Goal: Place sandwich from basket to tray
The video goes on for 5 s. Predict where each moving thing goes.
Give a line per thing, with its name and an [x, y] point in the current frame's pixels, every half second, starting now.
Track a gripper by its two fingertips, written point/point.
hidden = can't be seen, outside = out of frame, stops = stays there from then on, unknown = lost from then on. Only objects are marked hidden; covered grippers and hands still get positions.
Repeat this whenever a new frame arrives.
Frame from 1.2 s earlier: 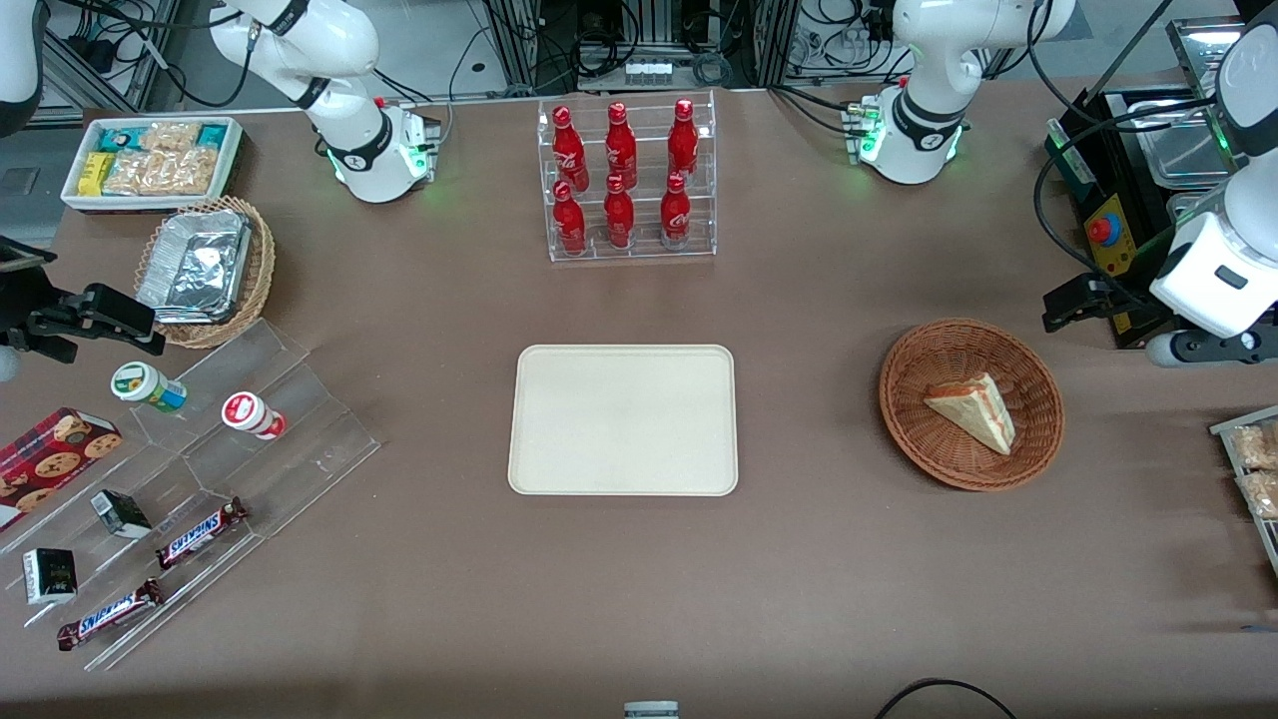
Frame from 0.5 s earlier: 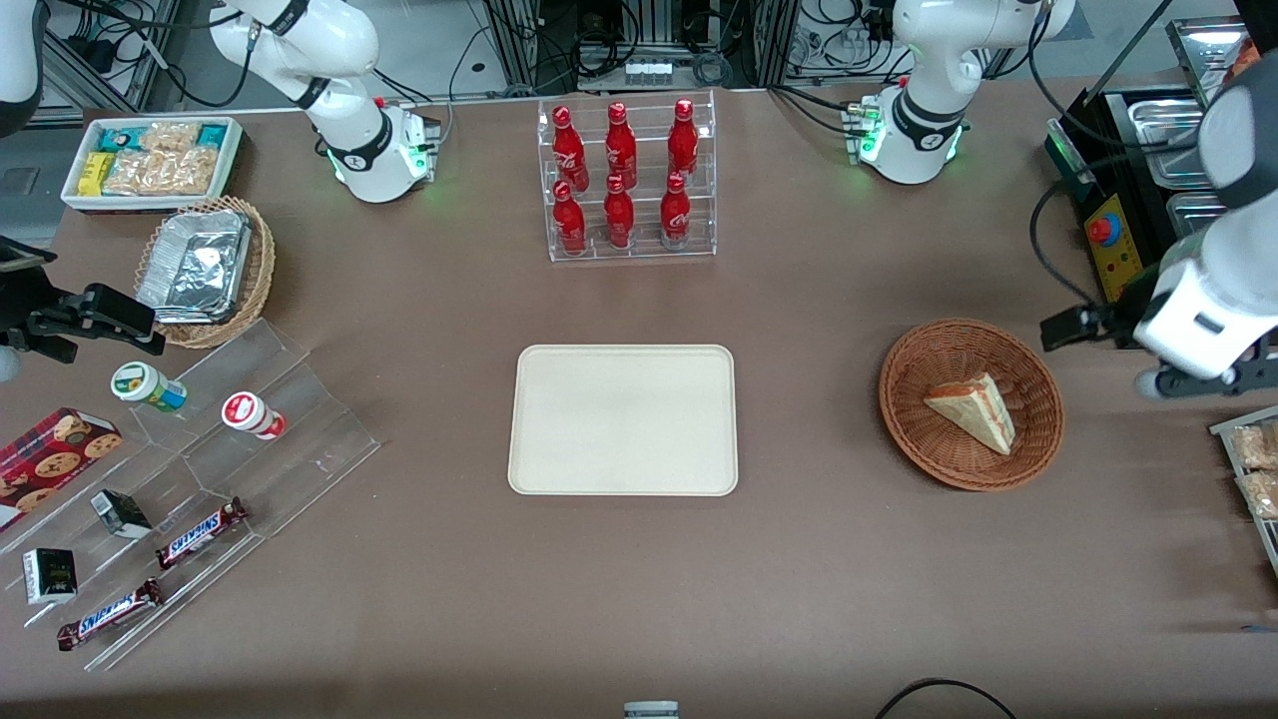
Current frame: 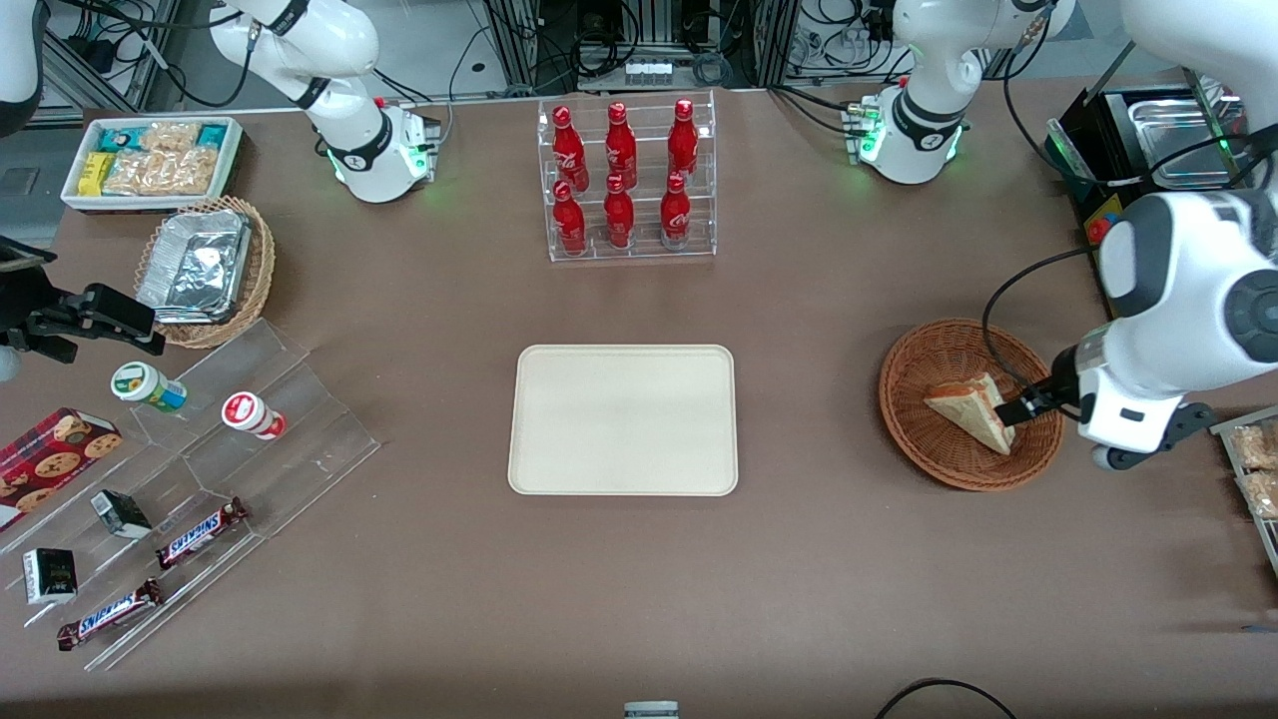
triangular sandwich: [974, 411] [974, 411] [974, 411] [974, 411] [978, 408] [986, 397] [952, 399] [865, 417] [778, 435] [734, 440] [701, 441]
gripper: [1003, 413]/[1058, 382] [968, 422]/[1006, 383] [958, 407]/[993, 368] [962, 420]/[989, 377] [965, 416]/[984, 385] [992, 381]/[1000, 371] [951, 373]/[959, 365] [864, 378]/[873, 373] [759, 411]/[768, 408] [714, 419]/[723, 417] [685, 425]/[694, 425]

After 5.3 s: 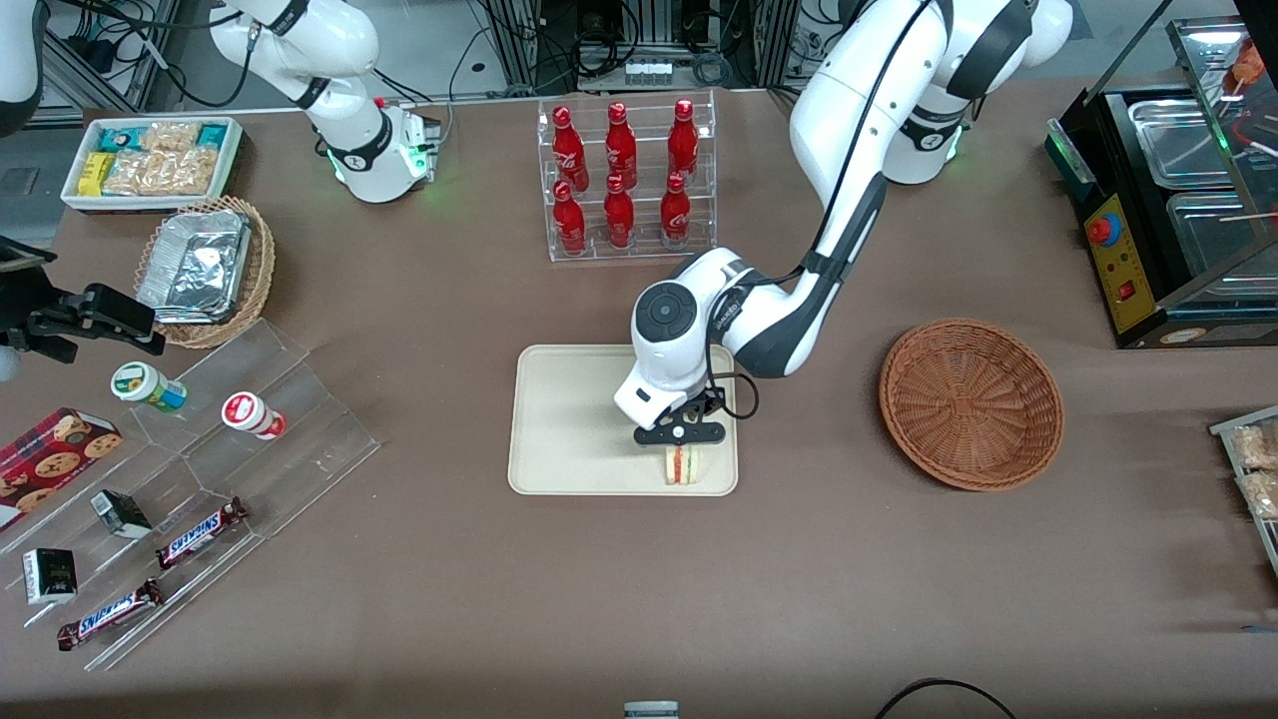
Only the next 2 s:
gripper: [676, 420]/[690, 420] [656, 427]/[707, 424] [675, 402]/[741, 392] [772, 382]/[846, 364] [915, 379]/[995, 366]

